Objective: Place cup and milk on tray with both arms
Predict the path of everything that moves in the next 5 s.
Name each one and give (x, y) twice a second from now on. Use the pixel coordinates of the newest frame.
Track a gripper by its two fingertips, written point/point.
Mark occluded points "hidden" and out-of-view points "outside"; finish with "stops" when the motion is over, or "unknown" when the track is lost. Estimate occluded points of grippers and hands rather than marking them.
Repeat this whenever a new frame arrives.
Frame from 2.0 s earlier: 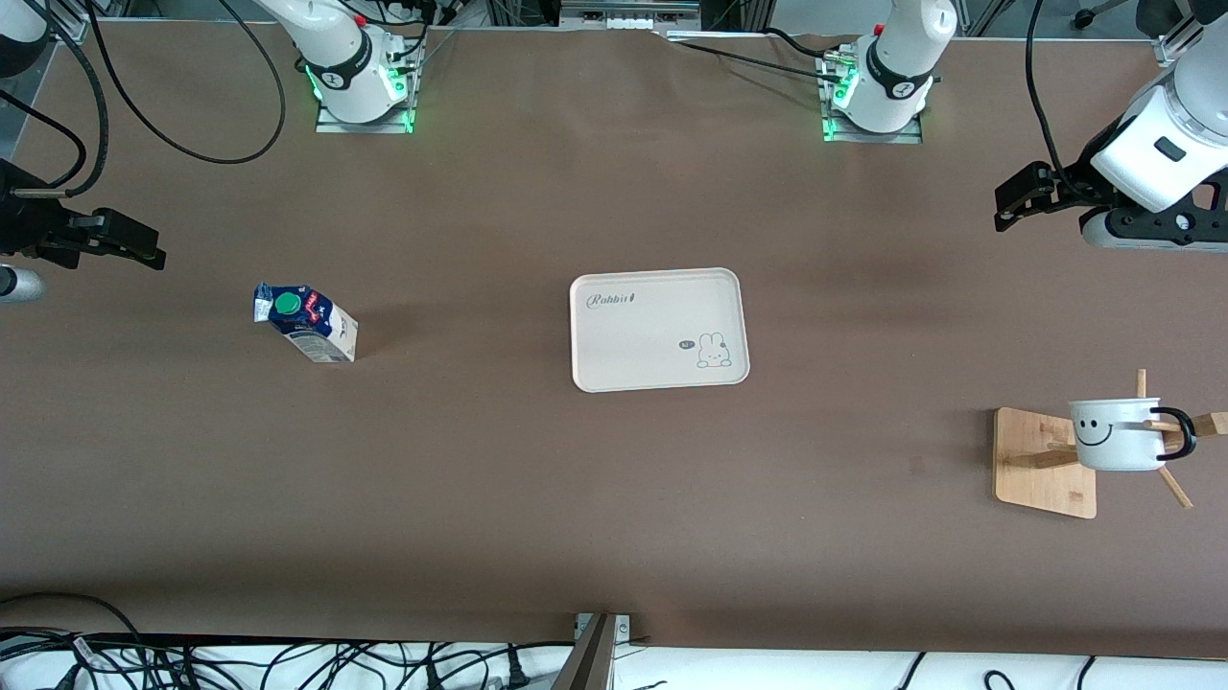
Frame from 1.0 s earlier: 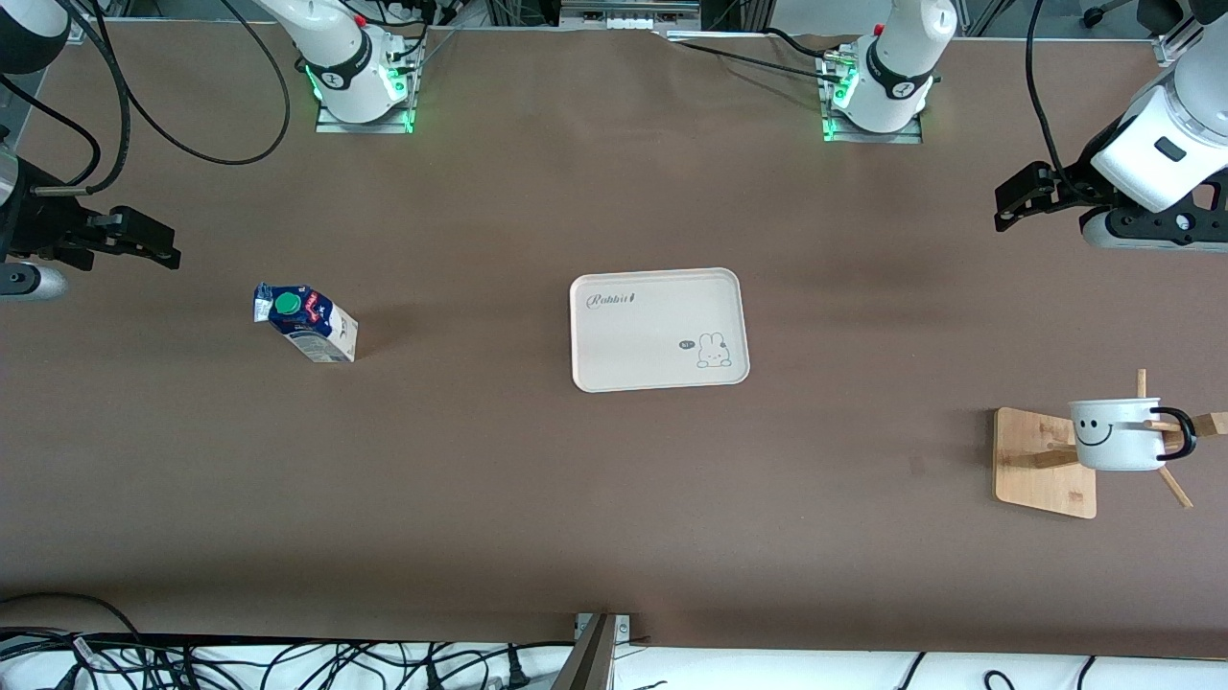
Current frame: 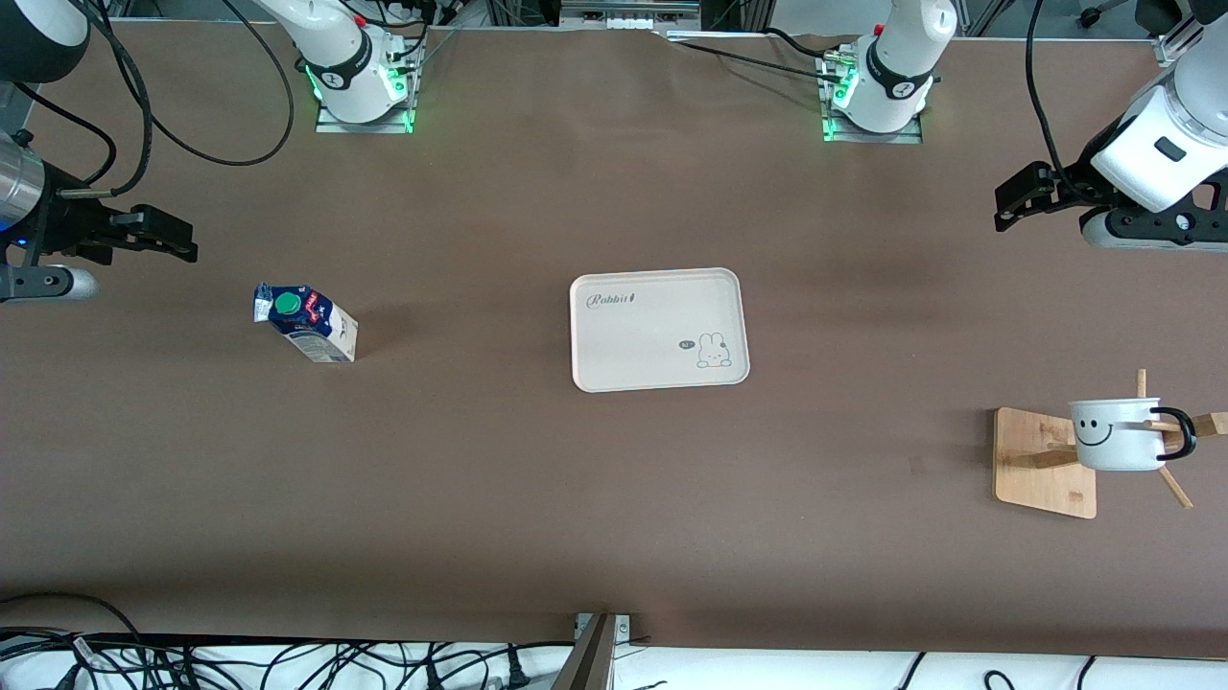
robot's right gripper: (113, 257)/(191, 254) (118, 253)/(196, 250) (136, 263)/(211, 260) (160, 283)/(231, 281) (185, 300)/(253, 293) (191, 316)/(254, 289) (191, 318)/(253, 288) (200, 335)/(242, 286) (227, 358)/(251, 302) (267, 341)/(280, 286) (278, 328)/(289, 275)

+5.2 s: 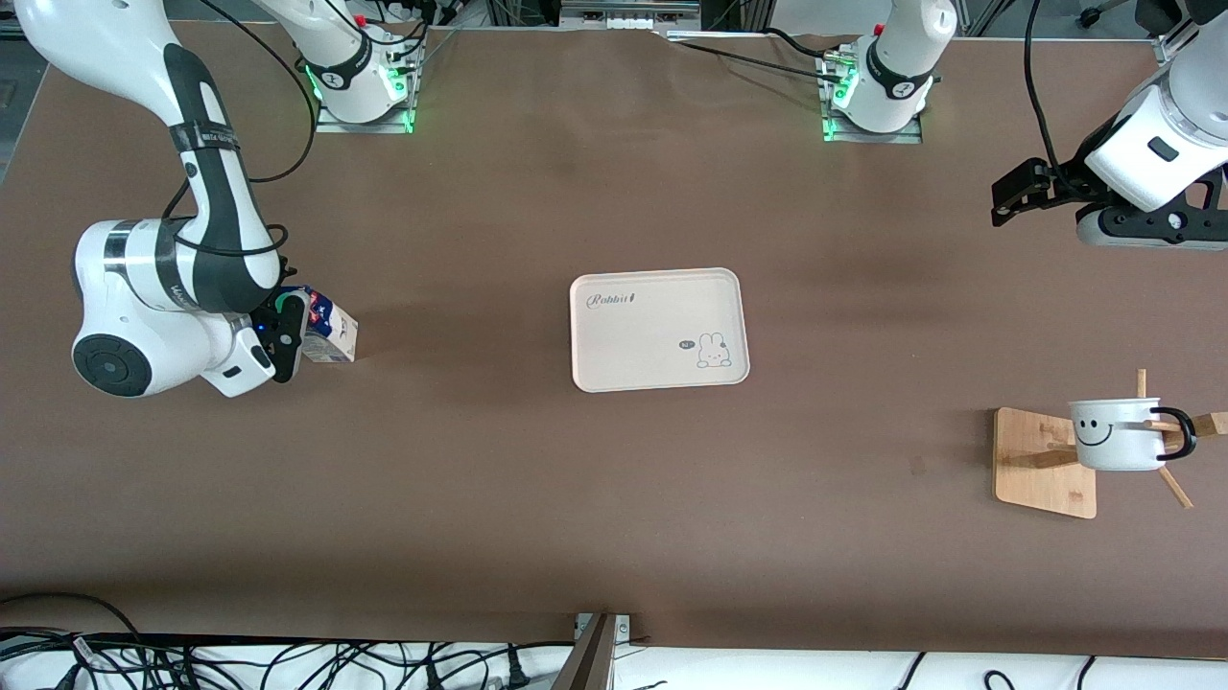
blue and white milk carton: (313, 322) (313, 320) (316, 313) (316, 308) (298, 298) (300, 281) (332, 264) (382, 253) (437, 248) (495, 251) (535, 259)
robot's right gripper: (278, 324)/(288, 271) (283, 313)/(292, 262) (294, 309)/(296, 273) (281, 303)/(282, 287) (258, 293)/(260, 284) (237, 261)/(241, 254) (299, 242)/(306, 236) (359, 229)/(368, 225) (427, 221)/(437, 219) (500, 224)/(510, 223) (541, 231)/(550, 231)

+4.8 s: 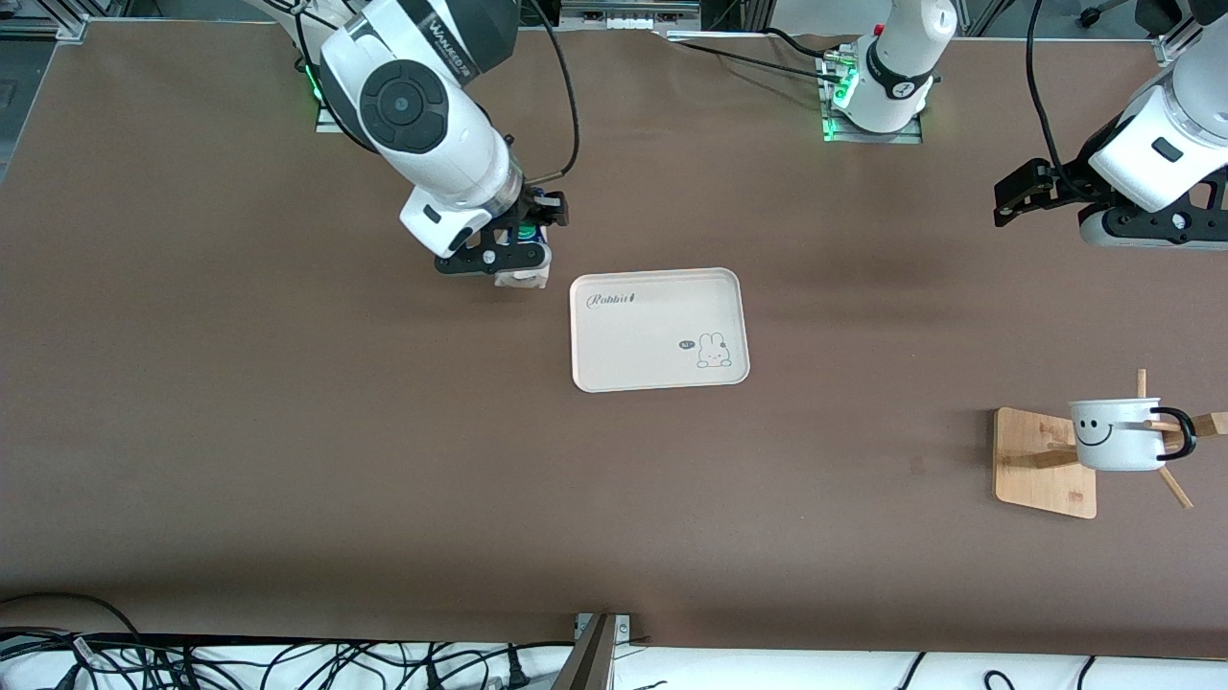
blue and white milk carton: (524, 255) (551, 266) (580, 285) (586, 314) (600, 320) (608, 315) (614, 312) stops
robot's right gripper: (525, 228)/(534, 228) (554, 242)/(563, 242) (583, 264)/(592, 264) (586, 298)/(595, 298) (600, 302)/(609, 302) (610, 298)/(619, 297) (623, 294)/(631, 293) (626, 297)/(634, 295) (611, 301)/(646, 295) (598, 290)/(654, 280) (581, 263)/(643, 250)

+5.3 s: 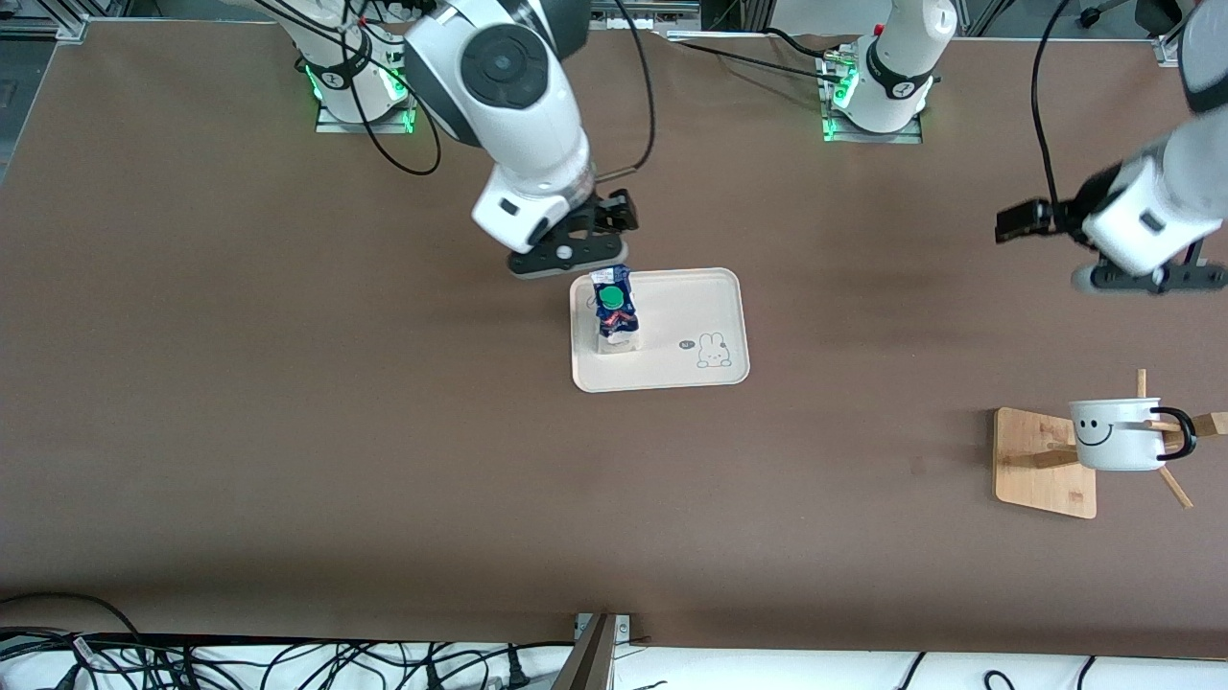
white smiley mug: (1123, 433) (1123, 433) (1123, 433) (1123, 433) (1123, 435) (1124, 437) (1119, 433) (1103, 416) (1044, 406) (902, 376) (766, 335)
robot's left gripper: (1001, 236)/(1073, 235) (1018, 321)/(1085, 309) (1031, 377)/(1086, 356) (1084, 403)/(1123, 377) (1081, 427)/(1103, 399) (1082, 434)/(1091, 422) (1084, 430)/(1086, 427) (1069, 401)/(1072, 398) (1024, 396)/(1028, 394) (859, 334)/(865, 334) (731, 290)/(736, 292)
robot's right gripper: (546, 250)/(610, 240) (381, 247)/(456, 242) (182, 279)/(263, 282) (66, 277)/(151, 287) (37, 277)/(124, 286) (42, 286)/(122, 292) (19, 276)/(99, 281) (36, 277)/(116, 281) stops

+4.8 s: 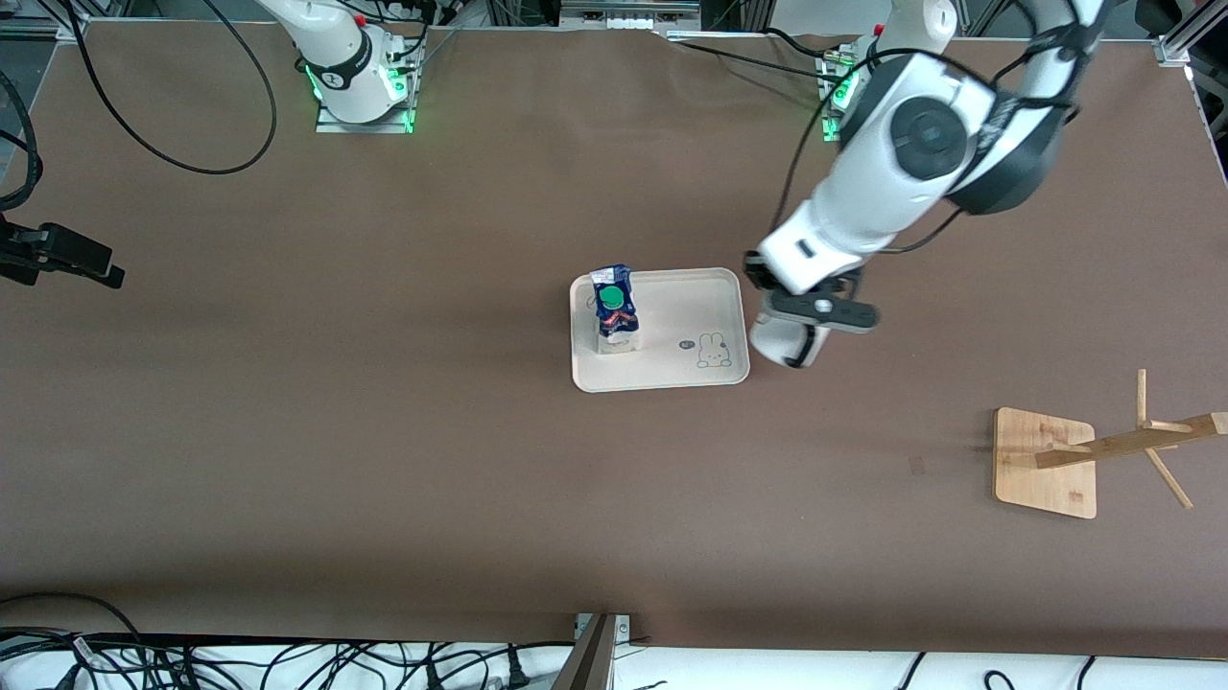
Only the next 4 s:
white smiley mug: (787, 335) (735, 334) (717, 322) (718, 316) stops
robot's left gripper: (767, 296)/(773, 297) (704, 313)/(709, 314) (687, 303)/(692, 302) (694, 297)/(699, 297) (686, 301)/(710, 300) (708, 324)/(765, 317) (775, 335)/(838, 324) (883, 343)/(953, 337) (960, 311)/(1032, 308)
robot's right gripper: (39, 277)/(118, 281) (50, 284)/(128, 287) (55, 284)/(132, 287) (60, 285)/(137, 287) (61, 285)/(138, 287) (64, 286)/(145, 287) (60, 286)/(142, 288) (72, 288)/(155, 288) (72, 288)/(155, 288)

